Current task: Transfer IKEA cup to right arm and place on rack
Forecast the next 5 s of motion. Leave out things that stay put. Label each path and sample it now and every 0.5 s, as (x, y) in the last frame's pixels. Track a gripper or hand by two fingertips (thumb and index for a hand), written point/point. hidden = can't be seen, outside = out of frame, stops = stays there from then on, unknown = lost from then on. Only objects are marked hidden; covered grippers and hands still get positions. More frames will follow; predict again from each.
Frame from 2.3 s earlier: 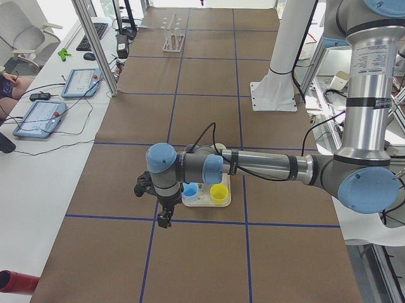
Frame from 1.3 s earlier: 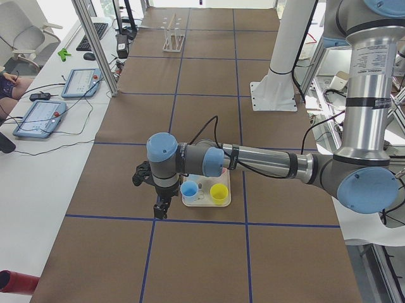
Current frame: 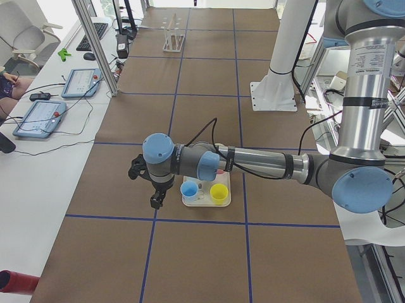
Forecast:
light blue cup: (189, 191) (189, 191) (189, 191) (189, 191) (189, 191) (189, 190) (189, 190) (164, 185) (159, 155) (155, 126) (151, 97)
hand on the left: (12, 80)/(16, 84) (12, 80)/(16, 83) (13, 80)/(17, 83) (13, 80)/(17, 83) outside outside outside outside outside outside (8, 69)/(13, 72)
robot's left gripper: (160, 202)/(169, 182) (164, 201)/(173, 181) (173, 200)/(181, 180) (177, 206)/(183, 186) (182, 203)/(187, 186) (186, 201)/(189, 190) (185, 196)/(185, 196) (163, 190)/(164, 189) (136, 163)/(136, 162) (143, 126)/(143, 125) (158, 100)/(158, 100)
robot's right gripper: (191, 6)/(191, 2) (189, 8)/(189, 4) (188, 9)/(188, 5) (187, 9)/(187, 5) (187, 9)/(187, 5) (187, 9)/(187, 5) (187, 8)/(187, 4) (185, 8)/(186, 4) (180, 16)/(182, 12) (178, 23)/(182, 20) (176, 27)/(181, 27)

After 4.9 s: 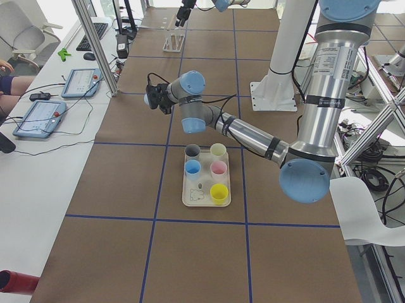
light blue cup: (151, 99) (155, 83) (159, 67) (163, 51) (167, 47) (169, 45) (173, 44) (178, 42) (182, 40) stops
hand on the left: (8, 68)/(13, 71) (10, 77)/(15, 80) (12, 86)/(17, 89) (14, 94)/(19, 97) (14, 87)/(20, 88) (8, 84)/(12, 85) (9, 77)/(14, 78) (10, 71)/(16, 70) (13, 69)/(19, 70) (18, 86)/(20, 93) (14, 84)/(18, 88)
hand on the right: outside outside outside (10, 67)/(14, 67) (10, 65)/(15, 65) (2, 64)/(6, 64) (8, 64)/(13, 64) (14, 63)/(19, 63) (19, 67)/(25, 68) (22, 85)/(26, 92) (21, 86)/(24, 93)
robot's left gripper: (157, 103)/(157, 103) (165, 79)/(165, 79) (167, 65)/(167, 64) (171, 56)/(170, 55) (173, 52)/(173, 52) (177, 51)/(176, 50) (182, 51)/(182, 51) (185, 48)/(185, 48) (188, 45)/(188, 45) stops
robot's right gripper: (177, 26)/(181, 27) (174, 30)/(179, 35) (174, 29)/(178, 38) (178, 28)/(182, 41) (179, 29)/(184, 42) stops

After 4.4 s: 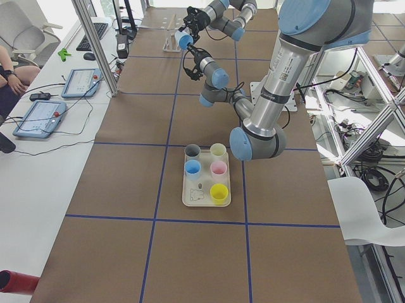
light blue cup: (184, 40) (184, 40) (185, 40) (184, 39) (179, 34) (174, 28) (171, 18) (168, 8) (174, 5) (181, 2) (180, 7)
hand on the left: (20, 86)/(21, 95) (15, 84)/(18, 89) (10, 82)/(16, 84) (8, 81)/(14, 81) (8, 82)/(15, 82) stops
hand on the right: (22, 85)/(26, 92) (21, 86)/(25, 93) (20, 87)/(24, 94) (19, 88)/(22, 95) (18, 89)/(21, 97) (17, 91)/(20, 98) stops
robot's left gripper: (189, 44)/(189, 44) (190, 44)/(190, 43) (190, 43)/(190, 43) (192, 45)/(188, 41) (196, 48)/(186, 39) (195, 49)/(186, 39) (192, 51)/(185, 38) (188, 57)/(184, 41) (188, 67)/(185, 50) (187, 71)/(184, 54) (188, 72)/(184, 55)
robot's right gripper: (179, 31)/(184, 44) (179, 31)/(183, 44) (178, 33)/(182, 46) (178, 36)/(181, 45) (175, 32)/(179, 42) (166, 22)/(170, 32) (157, 7)/(160, 15) (161, 2)/(164, 6) (172, 2)/outside (176, 1)/outside (177, 8)/(178, 4)

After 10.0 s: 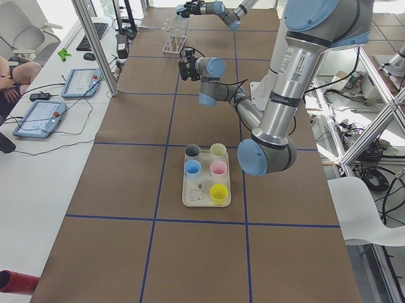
light blue cup: (182, 12) (181, 13) (181, 14) (180, 15) (180, 15) (179, 15) (178, 16) (179, 22) (180, 26) stops
robot's left gripper: (189, 73)/(185, 56) (189, 74)/(185, 57) (189, 74)/(185, 57) (189, 73)/(185, 56) (189, 73)/(185, 56) (189, 73)/(186, 56) (189, 72)/(186, 55) (189, 72)/(186, 55) (189, 72)/(186, 55) (191, 71)/(187, 54) (182, 81)/(180, 63)

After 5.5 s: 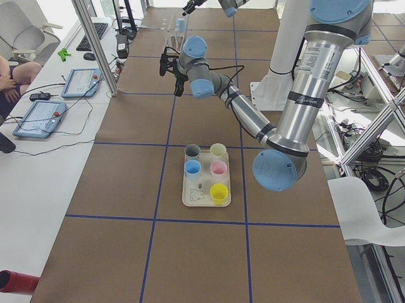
robot's left gripper: (176, 95)/(178, 79) (174, 113)/(182, 100) (168, 140)/(180, 128) (170, 163)/(181, 149) (173, 174)/(183, 160) (177, 178)/(187, 164) (179, 181)/(189, 167) (180, 182)/(190, 168) (183, 181)/(192, 168) (187, 180)/(191, 174) (192, 173)/(192, 172)
robot's right gripper: (182, 15)/(183, 10) (179, 15)/(181, 13) (176, 12)/(180, 15) stops

